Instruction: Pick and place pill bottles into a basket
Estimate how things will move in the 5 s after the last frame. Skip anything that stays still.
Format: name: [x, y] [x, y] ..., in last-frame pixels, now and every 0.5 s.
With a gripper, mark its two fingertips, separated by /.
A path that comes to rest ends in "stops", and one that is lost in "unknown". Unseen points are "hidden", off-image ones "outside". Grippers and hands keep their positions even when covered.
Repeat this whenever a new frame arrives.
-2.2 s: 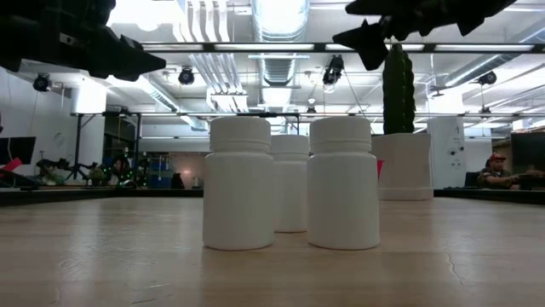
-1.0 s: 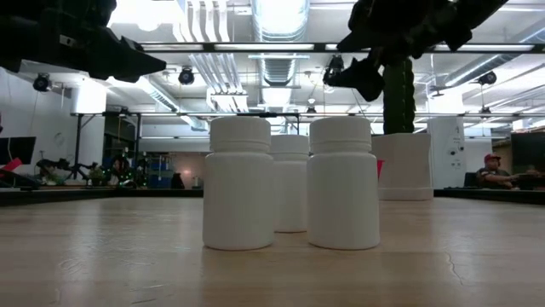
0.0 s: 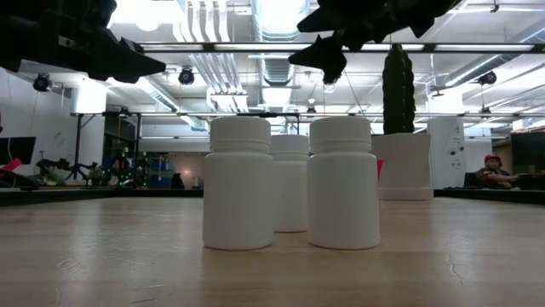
robot's right gripper: [298, 28]/[289, 58] [300, 43]/[294, 70] [305, 53]/[299, 77] [307, 76]/[309, 98] [324, 5]/[306, 49] outside/[305, 38] [325, 15]/[308, 64] [322, 33]/[303, 77] [333, 91]/[306, 121] [312, 91]/[289, 123] [306, 122]/[283, 145]

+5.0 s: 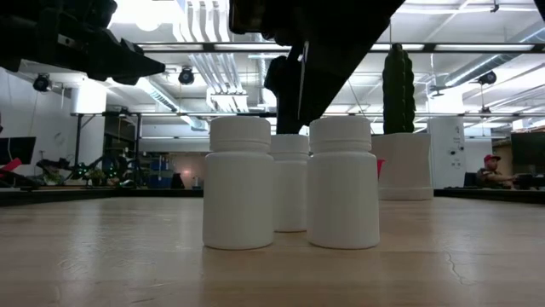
white pill bottle: [287, 183] [287, 183] [287, 183] [287, 183] [288, 183] [289, 183] [283, 160] [276, 92] [290, 108] [305, 133] [309, 144]
robot's left gripper: [164, 67]/[161, 66] [164, 67]/[161, 66] [164, 67]/[161, 66] [164, 67]/[162, 66] [163, 71]/[161, 70] [163, 71]/[160, 70] [163, 71]/[161, 70] [163, 71]/[161, 70] [161, 77]/[158, 77] stops
robot's right gripper: [306, 122]/[283, 145] [293, 117]/[273, 142] [296, 143]/[276, 160] [296, 159]/[276, 173] [295, 168]/[281, 177] [294, 172]/[285, 177] [290, 161]/[281, 168] [280, 78]/[276, 84] [292, 112]/[291, 114] [303, 122]/[302, 125] [311, 135]/[310, 139]

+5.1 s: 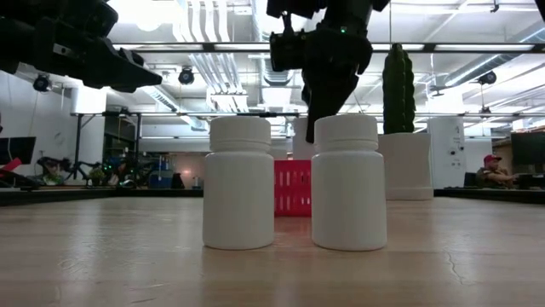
white pill bottle: [309, 146] [304, 155] [307, 169] [308, 177] [307, 179] stops
robot's left gripper: [160, 79]/[158, 78] [160, 79]/[158, 78] [160, 79]/[158, 78] [160, 79]/[158, 78] [160, 79]/[158, 78] [160, 79]/[158, 78] [160, 79]/[158, 78] [157, 68]/[154, 67] [161, 48]/[158, 46] [186, 32]/[182, 30] [217, 5]/outside
robot's right gripper: [310, 139]/[309, 143] [304, 148]/[303, 152] [306, 160]/[306, 163] [308, 168]/[307, 172] [307, 167]/[306, 172] [303, 158]/[302, 164] [293, 106]/[293, 109] [323, 59]/[323, 59] [350, 58]/[350, 58] [362, 71]/[362, 71] [363, 72]/[363, 72]

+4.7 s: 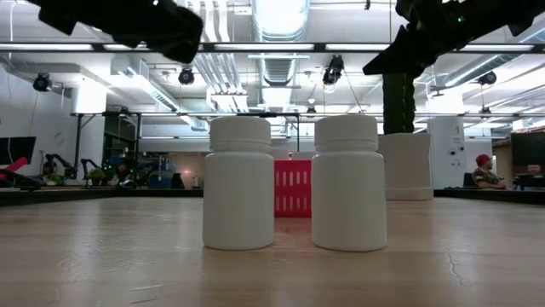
robot's left gripper: [195, 30]/[189, 27] [219, 2]/outside [210, 4]/outside [219, 10]/outside [235, 35]/[185, 6] [248, 63]/[187, 30] [249, 110]/[192, 91] [265, 90]/[212, 63] [275, 112]/[222, 89] [280, 138]/[225, 121] [279, 160]/[220, 147]

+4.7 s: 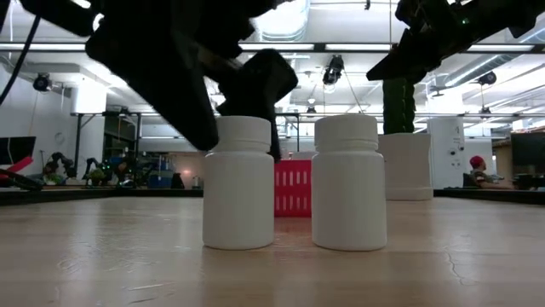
white pill bottle: [239, 183] [239, 183] [238, 183] [240, 166] [264, 122] [299, 88] [308, 92] [310, 107] [310, 117] [311, 126] [310, 136]
robot's left gripper: [276, 155]/[217, 140] [277, 164]/[218, 152] [273, 163]/[227, 154] [270, 158]/[240, 152] [282, 98]/[255, 88] [313, 72]/[302, 69] [322, 81]/[313, 78] [322, 94]/[314, 92] [323, 111]/[314, 110] [322, 116]/[313, 115] [323, 136]/[314, 135]

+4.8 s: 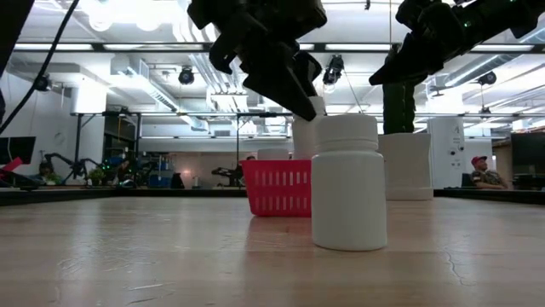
white pill bottle: [311, 132] [309, 143] [308, 154] [307, 161] [308, 168] [312, 179] stops
robot's left gripper: [325, 118]/[316, 117] [323, 139]/[313, 139] [321, 141]/[312, 141] [326, 138]/[317, 138] [323, 147]/[313, 147] [326, 145]/[316, 145] [311, 105]/[306, 106] [277, 35]/[276, 34] [202, 39]/[201, 38] [156, 56]/[155, 56] [137, 81]/[136, 80]
robot's right gripper: [369, 82]/[369, 83] [369, 82]/[369, 83] [369, 83]/[369, 83] [369, 82]/[369, 83] [369, 82]/[369, 83] [369, 82]/[369, 83] [369, 82]/[369, 83] [371, 90]/[371, 90] [366, 84]/[366, 84] [364, 75]/[364, 76] [394, 35]/[393, 36]

